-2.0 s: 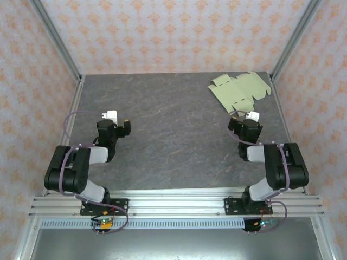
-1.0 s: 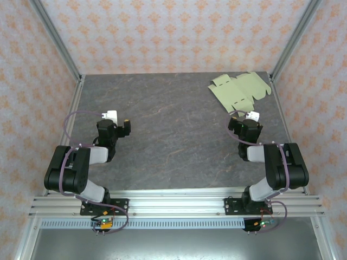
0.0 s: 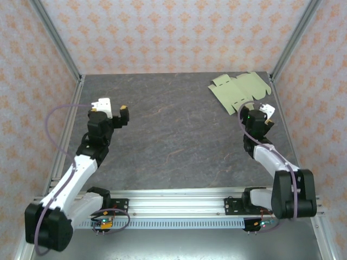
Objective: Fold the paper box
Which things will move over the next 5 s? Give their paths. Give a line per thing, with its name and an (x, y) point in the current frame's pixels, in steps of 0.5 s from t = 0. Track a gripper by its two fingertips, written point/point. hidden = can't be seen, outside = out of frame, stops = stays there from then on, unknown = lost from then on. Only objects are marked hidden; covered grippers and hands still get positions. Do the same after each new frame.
robot's left gripper: (101, 109)/(123, 107) (95, 108)/(117, 104) (103, 112)/(125, 110) (102, 112)/(124, 111) (100, 113)/(121, 112) (99, 112)/(120, 111) stops
robot's right gripper: (248, 109)/(265, 119) (246, 101)/(262, 113) (226, 101)/(244, 101) (231, 108)/(246, 102) (235, 110)/(247, 104) (236, 111)/(248, 105) (240, 110)/(245, 108) (243, 108)/(244, 107) (239, 111)/(246, 108) (244, 111)/(248, 110) (249, 108)/(249, 108)

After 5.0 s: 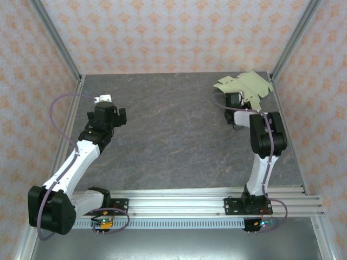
light green paper box: (244, 89) (223, 79) (192, 91) (177, 99) (173, 107) (171, 109) (171, 111) (174, 111) (176, 111) (178, 122) (179, 135)
robot's left gripper: (97, 113)/(119, 110) (103, 112)/(123, 107) (129, 100)/(148, 105) (139, 98)/(156, 113) (141, 94)/(156, 109) (150, 92)/(157, 100) (155, 95)/(155, 95) (150, 95)/(150, 95) (154, 110)/(154, 110) (157, 118)/(157, 118) (155, 130)/(155, 130)
robot's right gripper: (249, 108)/(249, 108) (243, 91)/(243, 91) (215, 98)/(215, 98) (205, 107)/(205, 107) (204, 116)/(204, 116) (203, 119)/(203, 119) (201, 120)/(205, 119) (210, 103)/(221, 101) (208, 108)/(219, 104) (185, 124)/(195, 121) (183, 122)/(193, 124)

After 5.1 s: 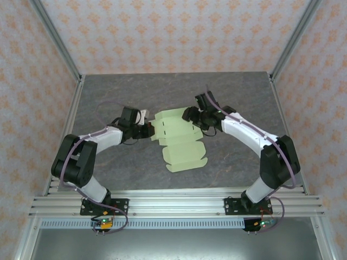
light green paper box: (179, 138) (186, 135) (187, 134) (190, 132) (191, 129) (192, 127) (193, 127) (193, 128) stops
robot's left gripper: (155, 131)/(155, 131) (163, 125)/(163, 125) (161, 124)/(162, 124) (155, 125)/(164, 128) (148, 127)/(158, 131) (156, 124)/(164, 128) (164, 125)/(172, 129) (162, 125)/(170, 131) (163, 130)/(170, 136) (166, 128)/(173, 133) (168, 131)/(176, 136)
robot's right gripper: (185, 117)/(195, 122) (183, 104)/(187, 118) (184, 110)/(184, 111) (184, 111)/(185, 112) (181, 111)/(181, 111) (179, 111)/(179, 112) (180, 114)/(180, 114) (180, 114)/(180, 115) (179, 115)/(179, 115) stops

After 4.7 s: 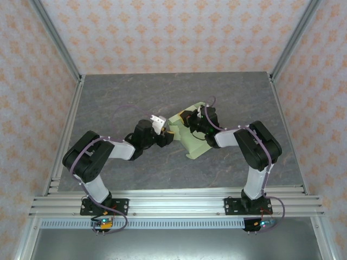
light green paper box: (194, 130) (193, 131) (193, 131) (193, 131) (193, 130) (193, 131) (195, 135) (191, 136) (186, 138) (186, 140) (185, 142)
robot's left gripper: (166, 129)/(174, 133) (169, 131)/(176, 136) (168, 130)/(176, 135) (168, 129)/(175, 134) (167, 127)/(176, 132) (169, 124)/(177, 127) (170, 124)/(174, 126) (169, 123)/(173, 124) (167, 123)/(170, 125) (168, 125)/(172, 127) (163, 130)/(168, 132)
robot's right gripper: (179, 115)/(179, 115) (177, 116)/(177, 116) (176, 117)/(176, 117) (176, 117)/(176, 117) (175, 115)/(176, 115) (177, 116)/(177, 117) (181, 117)/(181, 120) (198, 109)/(203, 115) (192, 110)/(203, 110) (184, 119)/(192, 115) (185, 123)/(190, 121)

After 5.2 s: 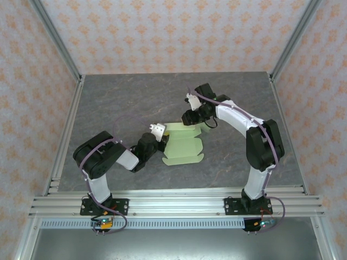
light green paper box: (184, 142) (179, 144) (178, 144) (176, 143) (174, 141) (171, 140) (171, 137) (176, 136) stops
robot's left gripper: (163, 131)/(167, 133) (164, 129)/(164, 129) (165, 126)/(166, 126) (164, 125)/(165, 125) (163, 124)/(163, 124) (164, 124)/(165, 124) (161, 123)/(162, 123) (164, 127)/(164, 127) (161, 128)/(162, 128) (156, 130)/(157, 130) (154, 127)/(155, 127)
robot's right gripper: (184, 123)/(190, 121) (184, 124)/(190, 124) (185, 126)/(191, 127) (194, 125)/(204, 124) (203, 135)/(209, 131) (189, 137)/(192, 132) (182, 128)/(188, 124) (186, 117)/(191, 115) (187, 111)/(189, 110) (184, 116)/(187, 115) (188, 118)/(197, 114)

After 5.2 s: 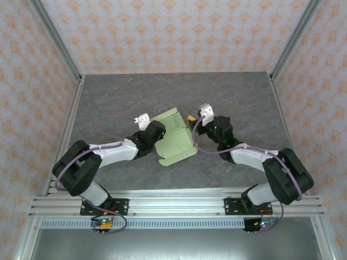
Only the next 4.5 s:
light green paper box: (174, 136) (176, 132) (177, 129) (176, 128) (176, 131) (175, 130) (173, 129) (171, 125) (171, 118) (172, 117)
robot's left gripper: (152, 129)/(153, 128) (152, 129)/(152, 129) (153, 129)/(153, 129) (153, 126)/(154, 126) (155, 124)/(156, 123) (152, 125)/(153, 125) (151, 125)/(151, 125) (145, 127)/(145, 126) (154, 125)/(155, 124) (157, 126)/(157, 125)
robot's right gripper: (190, 116)/(199, 111) (175, 119)/(180, 113) (175, 107)/(180, 104) (177, 105)/(180, 104) (183, 110)/(193, 106) (200, 107)/(211, 102) (191, 114)/(200, 107) (199, 102)/(209, 101) (190, 123)/(200, 124) (184, 123)/(190, 125)

